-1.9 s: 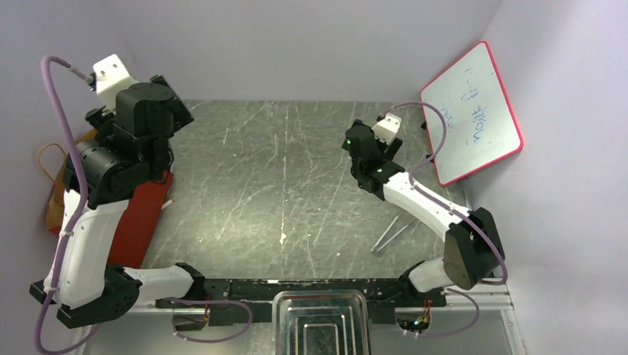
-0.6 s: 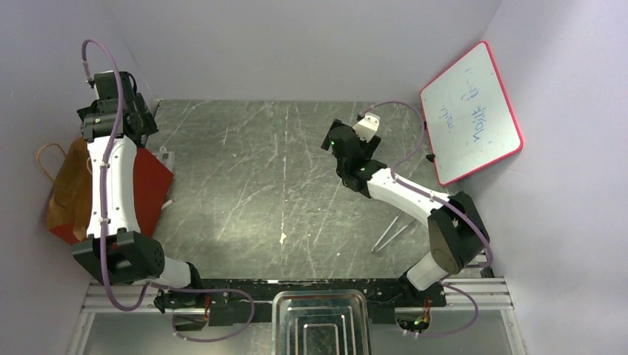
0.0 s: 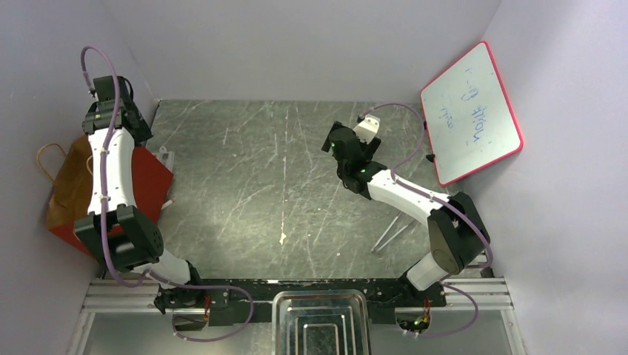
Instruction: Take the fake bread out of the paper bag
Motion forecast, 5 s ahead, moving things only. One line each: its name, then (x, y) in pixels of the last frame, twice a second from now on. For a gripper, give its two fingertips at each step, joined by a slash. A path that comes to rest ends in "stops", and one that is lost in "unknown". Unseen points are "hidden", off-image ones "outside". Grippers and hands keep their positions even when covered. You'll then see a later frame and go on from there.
red paper bag: (111, 199) (130, 203) (149, 207) (164, 168) (223, 136) (254, 131) (260, 133) (257, 132) stops
yellow-orange fake bread: hidden hidden (153, 197) (165, 162) (223, 134) (252, 123) stops
robot's left gripper: (120, 148)/(141, 140) (129, 150)/(129, 150) (97, 129)/(97, 129) (148, 76)/(149, 76) (222, 64)/(223, 64) (260, 82)/(261, 82) (265, 89)/(267, 90) (251, 90)/(262, 91) (247, 87)/(264, 89) (236, 79)/(259, 80) (230, 85)/(253, 86)
robot's right gripper: (333, 138)/(359, 148) (334, 139)/(359, 150) (330, 139)/(356, 150) (336, 128)/(362, 141) (374, 140)/(395, 157) (381, 150)/(402, 167) (389, 161)/(408, 177) (387, 162)/(407, 177) (384, 160)/(405, 174) (327, 177)/(351, 173) (293, 219)/(312, 201)

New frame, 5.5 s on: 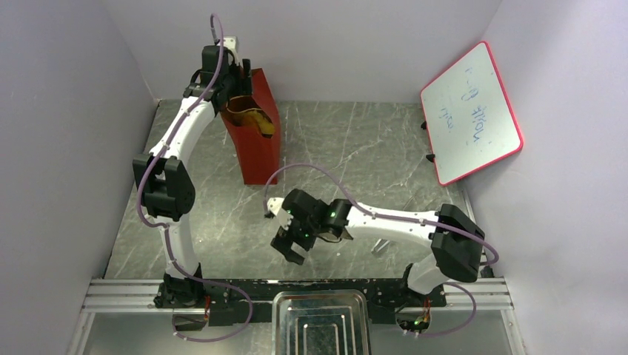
red paper bag: (252, 128) (252, 128) (252, 128) (251, 128) (250, 127) (250, 127) (250, 127) (246, 123) (241, 119) (243, 112) (247, 107)
metal tray: (321, 329) (321, 329) (321, 329) (316, 325) (309, 322) (295, 285) (290, 240) (306, 210) (328, 184) (338, 168) (344, 157)
yellow-orange fake bread: (256, 121) (256, 121) (255, 121) (253, 121) (251, 121) (251, 121) (251, 121) (243, 117) (233, 113) hidden hidden
robot's left gripper: (229, 84)/(251, 85) (228, 84)/(251, 85) (228, 84)/(250, 84) (226, 83)/(248, 84) (225, 83)/(247, 83) (226, 83)/(248, 83) (226, 83)/(248, 83) (221, 83)/(244, 83) (191, 83)/(214, 79) (181, 82)/(203, 77) (205, 59)/(216, 59)
robot's right gripper: (288, 260)/(299, 234) (294, 289)/(302, 261) (296, 298)/(303, 269) (294, 298)/(299, 276) (292, 274)/(294, 269) (293, 237)/(296, 233) (311, 191)/(315, 189) (343, 163)/(346, 161) (367, 152)/(371, 152) (380, 151)/(384, 151) (384, 134)/(387, 134)

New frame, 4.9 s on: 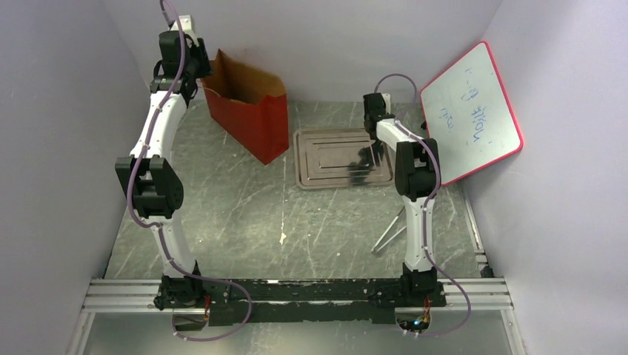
red paper bag: (247, 107) (247, 107) (247, 107) (247, 107) (247, 107) (247, 107) (247, 107) (245, 106) (244, 105) (230, 113) (218, 121)
metal tongs: (398, 227) (398, 227) (398, 227) (398, 227) (398, 227) (398, 227) (398, 227) (398, 227) (394, 224) (379, 220) (359, 215)
robot's left gripper: (197, 64)/(210, 62) (214, 63)/(230, 64) (224, 42)/(247, 45) (236, 91)/(261, 97) (235, 94)/(261, 102) (243, 99)/(267, 108) (250, 103)/(263, 108) (257, 108)/(257, 108) (260, 117)/(260, 117) (253, 135)/(254, 135) (255, 131)/(255, 131)
robot's right gripper: (384, 138)/(387, 138) (380, 131)/(390, 132) (376, 122)/(394, 125) (377, 137)/(395, 147) (383, 168)/(401, 180) (387, 188)/(406, 204) (385, 209)/(405, 227) (379, 223)/(398, 239) (378, 227)/(393, 240) (374, 233)/(379, 237) (360, 235)/(366, 238)

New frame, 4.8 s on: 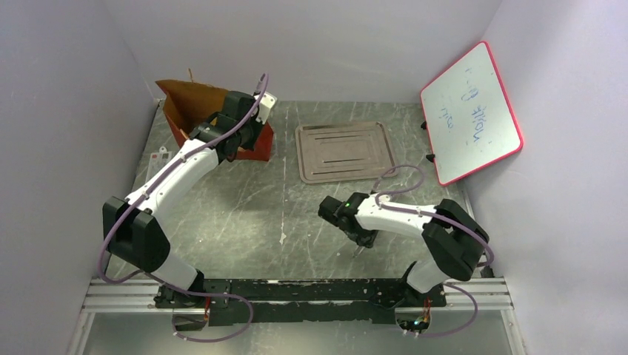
metal tray: (346, 152) (346, 151) (344, 147) (344, 147) (344, 147) (344, 146) (343, 139) stops
metal tongs: (367, 219) (351, 210) (341, 206) (332, 214) (324, 206) (323, 195) (324, 177) (324, 171) (326, 179) stops
robot's left gripper: (253, 137)/(253, 137) (254, 114)/(254, 114) (251, 109)/(252, 109) (244, 102)/(258, 109) (238, 74)/(257, 82) (270, 76)/(287, 86) (300, 118)/(312, 126) (301, 133)/(313, 139) (307, 146)/(317, 151) (309, 154)/(319, 159) (310, 152)/(319, 157)
robot's right gripper: (365, 238)/(371, 241) (348, 219)/(354, 221) (346, 222)/(352, 224) (336, 227)/(343, 228) (328, 212)/(335, 213) (327, 197)/(335, 197) (322, 180)/(329, 180) (321, 172)/(328, 172) (324, 187)/(330, 187) (314, 191)/(337, 192) (332, 158)/(348, 163)

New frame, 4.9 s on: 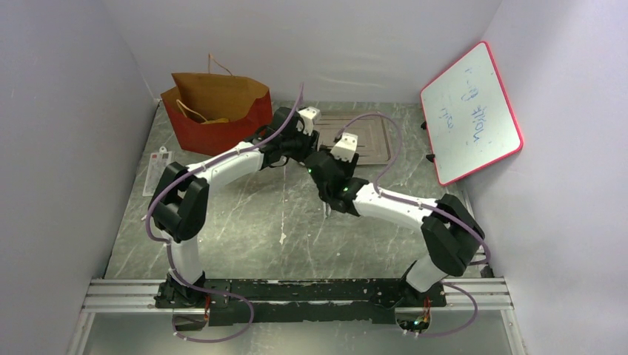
robot's left gripper: (309, 152)/(319, 157) (313, 159)/(322, 163) (320, 154)/(328, 159) (320, 159)/(328, 164) (323, 163)/(325, 164) (321, 162)/(321, 162) (321, 156)/(327, 160) (326, 154)/(333, 158) (325, 157)/(333, 161) (326, 159)/(327, 159) (311, 150)/(313, 150)
robot's right gripper: (326, 160)/(343, 164) (343, 166)/(353, 169) (341, 166)/(351, 170) (336, 165)/(350, 169) (339, 166)/(342, 167) (346, 165)/(346, 165) (344, 168)/(344, 168) (342, 171)/(342, 171) (340, 172)/(340, 172) (337, 172)/(337, 172) (349, 166)/(349, 166)

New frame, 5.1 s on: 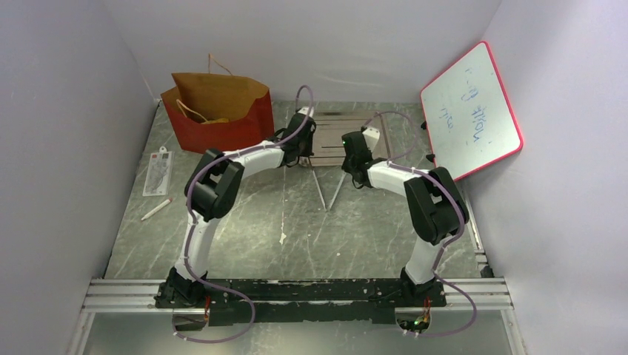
metal tongs: (328, 175) (329, 170) (331, 167) stops
robot's left gripper: (307, 149)/(308, 149) (309, 135)/(310, 135) (303, 139)/(317, 143) (304, 111)/(321, 116) (271, 74)/(302, 83) (249, 80)/(282, 86) (213, 116)/(228, 88) (218, 127)/(222, 96) (213, 136)/(220, 107) (215, 129)/(215, 128) (214, 120)/(215, 119)
robot's right gripper: (352, 164)/(352, 164) (350, 151)/(351, 151) (349, 150)/(349, 150) (341, 144)/(358, 146) (340, 133)/(361, 135) (339, 126)/(357, 127) (336, 135)/(357, 135) (331, 136)/(352, 136) (329, 140)/(350, 140) (323, 152)/(349, 150) (327, 169)/(352, 166)

